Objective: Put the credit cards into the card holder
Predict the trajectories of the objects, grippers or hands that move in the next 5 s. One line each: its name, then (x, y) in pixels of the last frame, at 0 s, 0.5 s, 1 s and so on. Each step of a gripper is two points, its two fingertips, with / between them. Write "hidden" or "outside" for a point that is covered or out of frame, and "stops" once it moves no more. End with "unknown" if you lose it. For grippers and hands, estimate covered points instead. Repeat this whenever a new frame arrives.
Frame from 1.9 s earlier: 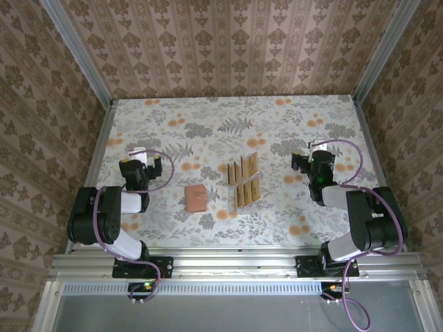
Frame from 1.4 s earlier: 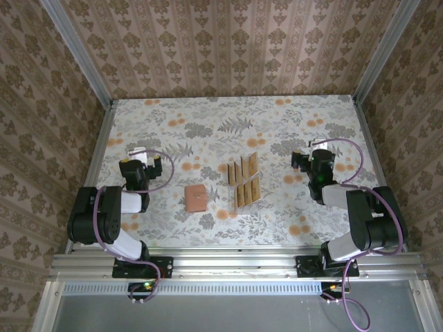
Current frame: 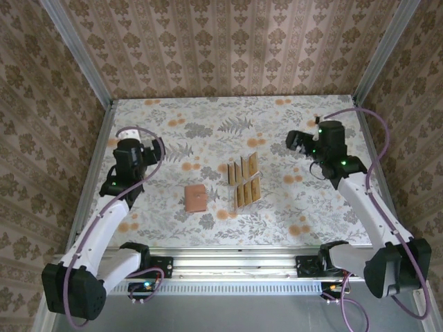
clear rack with gold cards: (244, 183) (244, 183) (244, 183) (244, 183) (244, 181) (243, 177) (242, 158) (239, 140) (239, 136) stops
robot's left gripper: (128, 146)/(155, 140) (156, 169)/(181, 166) (164, 183)/(189, 181) (174, 186)/(198, 185) (178, 183)/(202, 182) (186, 177)/(209, 177) (181, 171)/(204, 169) (177, 169)/(200, 166) (172, 169)/(195, 164) (167, 183)/(190, 177) (171, 203)/(191, 195)
robot's right gripper: (292, 135)/(317, 142) (263, 187)/(288, 184) (260, 209)/(284, 203) (261, 220)/(283, 215) (250, 215)/(272, 212) (248, 205)/(270, 204) (245, 182)/(267, 184) (242, 162)/(262, 165) (244, 159)/(267, 161) (247, 168)/(272, 168) (227, 192)/(246, 191)

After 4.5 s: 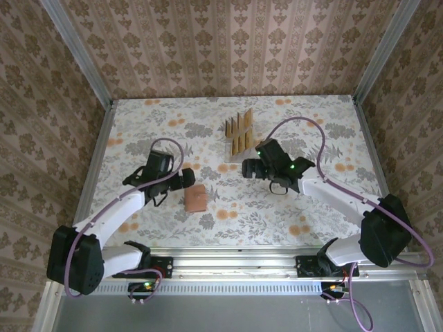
pink leather card holder: (195, 198) (195, 198) (195, 198) (201, 196) (202, 195) (202, 195) (203, 192) (211, 184) (213, 178) (210, 172) (207, 171)
robot's left gripper: (167, 182)/(190, 177) (171, 203)/(191, 195) (182, 204)/(202, 197) (194, 198)/(214, 192) (177, 191)/(198, 183) (181, 194)/(201, 186) (182, 193)/(202, 186) (180, 181)/(199, 173) (189, 178)/(206, 168) (198, 172)/(211, 159) (205, 170)/(214, 154)
robot's right gripper: (248, 167)/(273, 168) (227, 191)/(246, 191) (226, 193)/(243, 194) (229, 194)/(243, 195) (217, 198)/(228, 199) (209, 201)/(218, 202) (211, 198)/(212, 198) (217, 186)/(217, 187) (218, 181)/(218, 181) (214, 175)/(215, 175) (212, 174)/(212, 174)

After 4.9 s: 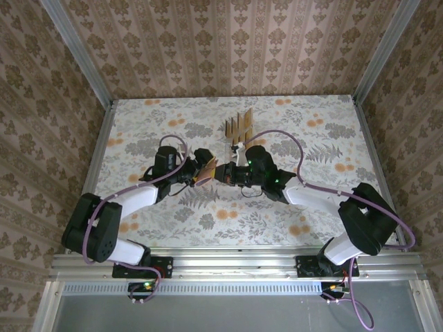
robot's left gripper: (204, 172)/(213, 157) (204, 165)/(209, 154) (203, 161)/(206, 154) (204, 159)/(205, 158) (207, 164)/(208, 164) (205, 163)/(206, 162) (203, 164)/(204, 163) stops
robot's right gripper: (212, 173)/(212, 174) (215, 178)/(215, 179) (216, 179)/(216, 179) (215, 180)/(221, 182) (221, 176)/(236, 177) (210, 176)/(226, 177) (209, 175)/(223, 176) (238, 182)/(251, 185) (219, 173)/(231, 175) (219, 176)/(224, 177) (220, 174)/(221, 175)

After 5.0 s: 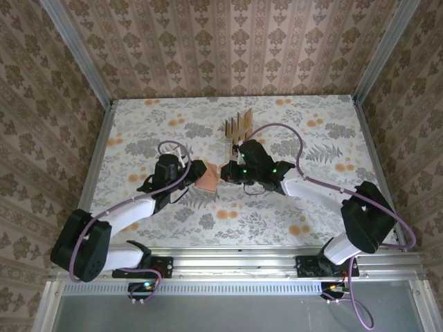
pink leather card holder: (208, 177) (213, 187) (212, 192) (213, 198) (214, 198) (217, 199) (219, 199) (221, 195) stops
robot's left gripper: (203, 166)/(205, 164) (202, 174)/(210, 167) (198, 181)/(207, 173) (196, 184)/(207, 177) (198, 187)/(211, 182) (195, 188)/(209, 183) (195, 193)/(209, 188) (206, 188)/(210, 187) (212, 172)/(213, 171) (210, 177)/(211, 177) (209, 178)/(212, 177)
robot's right gripper: (221, 174)/(221, 175) (209, 172)/(209, 172) (217, 177)/(217, 177) (232, 183)/(233, 183) (243, 188)/(243, 188) (247, 188)/(248, 188) (248, 188)/(248, 188) (249, 188)/(250, 188) (250, 182)/(256, 185) (243, 187)/(248, 188) (231, 198)/(233, 199)

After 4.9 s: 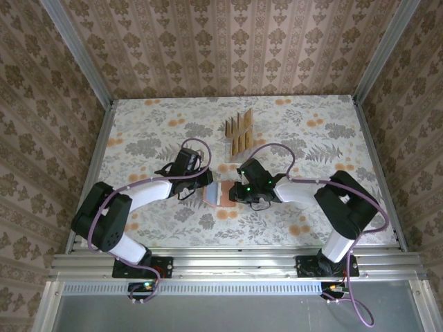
robot's left gripper: (210, 177)/(211, 177) (205, 174)/(213, 172) (205, 174)/(208, 173) (209, 172)/(209, 172) (207, 173)/(208, 173) (205, 176)/(205, 176) (202, 176)/(206, 176) (192, 185)/(199, 185) (193, 170)/(204, 172) (208, 182)/(219, 181) (204, 191)/(215, 189)
robot's right gripper: (230, 197)/(233, 197) (230, 197)/(231, 197) (229, 196)/(231, 197) (228, 196)/(230, 196) (234, 194)/(237, 194) (241, 182)/(244, 182) (231, 192)/(234, 192) (233, 194)/(235, 194) stops

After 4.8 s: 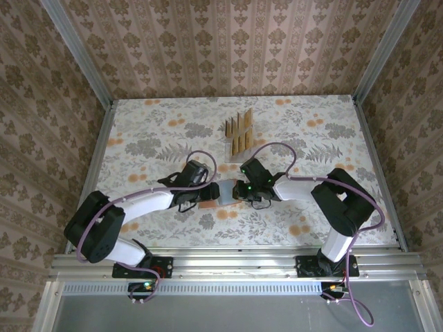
robot's left gripper: (205, 193)/(217, 192) (204, 188)/(215, 187) (202, 179)/(214, 179) (204, 176)/(212, 175) (203, 185)/(210, 184) (202, 188)/(210, 188) (203, 187)/(211, 187) (203, 186)/(213, 187) (207, 187)/(217, 189) stops
robot's right gripper: (234, 195)/(236, 195) (235, 195)/(237, 196) (231, 180)/(237, 181) (229, 181)/(234, 182) (227, 184)/(232, 184) (226, 185)/(230, 186) (223, 185)/(227, 186) (223, 184)/(226, 185) (222, 184)/(225, 185) (221, 183)/(226, 184) (222, 178)/(231, 180)

